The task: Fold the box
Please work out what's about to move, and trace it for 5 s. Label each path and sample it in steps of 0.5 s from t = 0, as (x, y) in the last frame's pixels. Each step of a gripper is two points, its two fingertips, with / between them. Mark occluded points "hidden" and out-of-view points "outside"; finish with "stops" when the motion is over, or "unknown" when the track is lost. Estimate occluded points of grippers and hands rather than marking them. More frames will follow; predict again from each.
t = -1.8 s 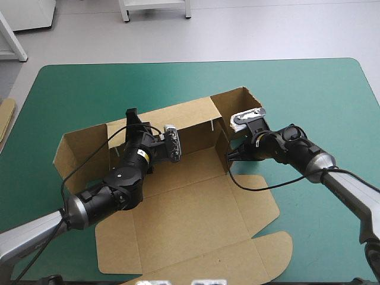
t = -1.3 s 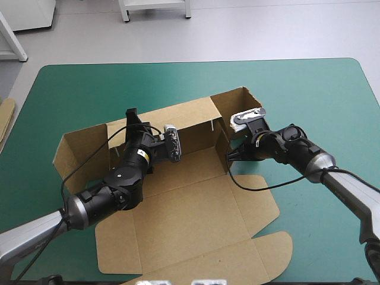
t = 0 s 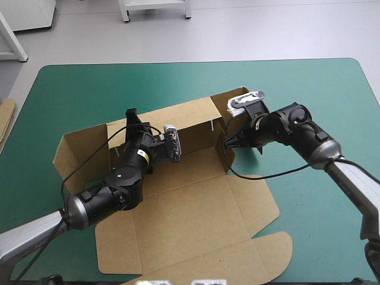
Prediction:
right gripper: (232, 141)/(235, 138) (233, 115)/(237, 113) (233, 103)/(236, 101) (243, 78)/(246, 76) (239, 80)/(242, 79) (238, 89)/(241, 87) (239, 98)/(241, 96) (239, 111)/(241, 108) (236, 125)/(238, 122) (236, 140)/(235, 133) (232, 138)/(234, 137)

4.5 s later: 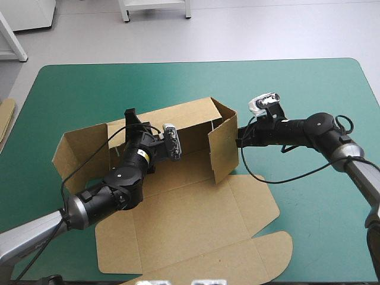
left gripper: (142, 126)/(144, 133) (142, 126)/(144, 133) (142, 126)/(144, 133) (142, 126)/(144, 133) (142, 126)/(144, 133) (143, 126)/(144, 132) (143, 124)/(145, 130) (144, 122)/(146, 129) (144, 122)/(146, 128) (144, 122)/(146, 128) (149, 122)/(154, 135)
right gripper: (236, 141)/(235, 134) (232, 138)/(234, 137) (228, 140)/(231, 139) (224, 145)/(231, 137) (216, 148)/(227, 136) (208, 147)/(224, 135) (207, 141)/(225, 129) (205, 134)/(226, 124) (209, 131)/(225, 124) (214, 129)/(223, 125) (215, 128)/(223, 124)

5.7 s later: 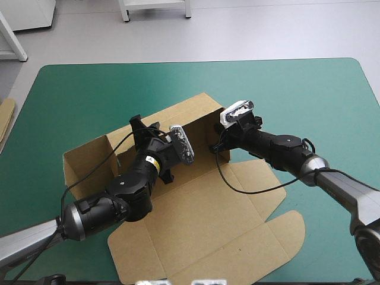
brown cardboard box: (185, 188) (185, 186) (189, 185) (199, 186) (210, 187) (214, 185) (214, 182) (214, 180) (214, 180) (220, 178) (229, 175)
left gripper: (156, 123)/(166, 146) (134, 111)/(155, 136) (111, 104)/(136, 127) (89, 105)/(105, 118) (66, 105)/(73, 110) (59, 106)/(62, 107) stops
right gripper: (215, 128)/(223, 124) (218, 127)/(225, 124) (225, 126)/(231, 124) (237, 125)/(242, 122) (249, 123)/(254, 121) (252, 119)/(259, 117) (251, 114)/(262, 110) (248, 114)/(262, 110) (244, 121)/(260, 117) (249, 119)/(262, 116) (260, 111)/(266, 109)

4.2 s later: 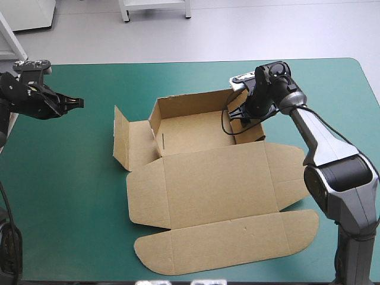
brown cardboard box: (214, 180) (223, 177) (238, 165) (252, 139) (237, 123) (213, 123) (212, 127) (222, 134) (226, 141) (226, 143) (226, 146)
left gripper: (59, 107)/(63, 108) (59, 107)/(63, 108) (65, 108)/(68, 110) (78, 110)/(81, 114) (91, 109)/(92, 114) (111, 100)/(112, 106) (133, 94)/(133, 100) (145, 91)/(145, 97) (152, 88)/(152, 94) (156, 87)/(156, 91) (161, 85)/(161, 89)
right gripper: (242, 124)/(259, 119) (253, 116)/(263, 113) (270, 103)/(276, 101) (296, 83)/(301, 81) (298, 68)/(304, 67) (279, 63)/(285, 62) (270, 67)/(276, 66) (268, 74)/(274, 73) (265, 82)/(271, 81) (264, 85)/(270, 83) (262, 87)/(268, 85)

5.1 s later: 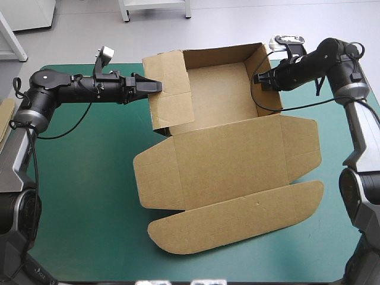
brown cardboard box: (226, 146) (221, 150) (215, 154) (220, 161) (226, 168) (222, 164) (216, 163) (207, 172) (203, 178) (202, 181) (203, 181)
left gripper: (161, 85)/(161, 88) (163, 92)/(163, 96) (164, 100)/(164, 103) (161, 106)/(164, 109) (159, 113)/(163, 115) (153, 107)/(158, 109) (148, 102)/(153, 104) (145, 107)/(150, 108) (144, 112)/(149, 112) (146, 116)/(151, 117) (145, 119)/(155, 120)
right gripper: (262, 87)/(268, 85) (255, 91)/(260, 89) (248, 94)/(253, 93) (245, 97)/(250, 95) (243, 99)/(249, 97) (247, 99)/(253, 97) (250, 101)/(255, 100) (246, 114)/(252, 112) (244, 121)/(250, 119) (242, 124)/(248, 123) (239, 123)/(248, 121)

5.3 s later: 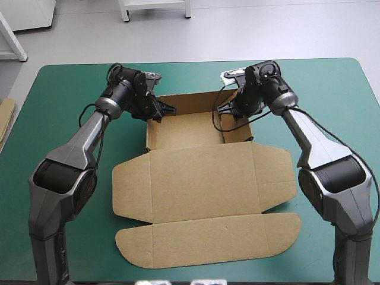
brown cardboard box: (204, 179) (204, 179) (204, 179) (204, 179) (204, 179) (204, 179) (204, 179) (209, 178) (231, 171) (253, 163) (269, 158)
left gripper: (143, 119)/(160, 122) (142, 103)/(162, 104) (141, 97)/(161, 99) (130, 113)/(150, 116) (119, 129)/(139, 134) (109, 144)/(129, 151) (109, 147)/(129, 154) stops
right gripper: (235, 119)/(251, 116) (236, 114)/(253, 111) (238, 109)/(255, 106) (240, 112)/(257, 109) (243, 115)/(259, 111) (244, 118)/(261, 114) (238, 123)/(256, 118) (239, 126)/(258, 121) (267, 122)/(281, 119) (294, 119)/(304, 117) (315, 116)/(321, 116)

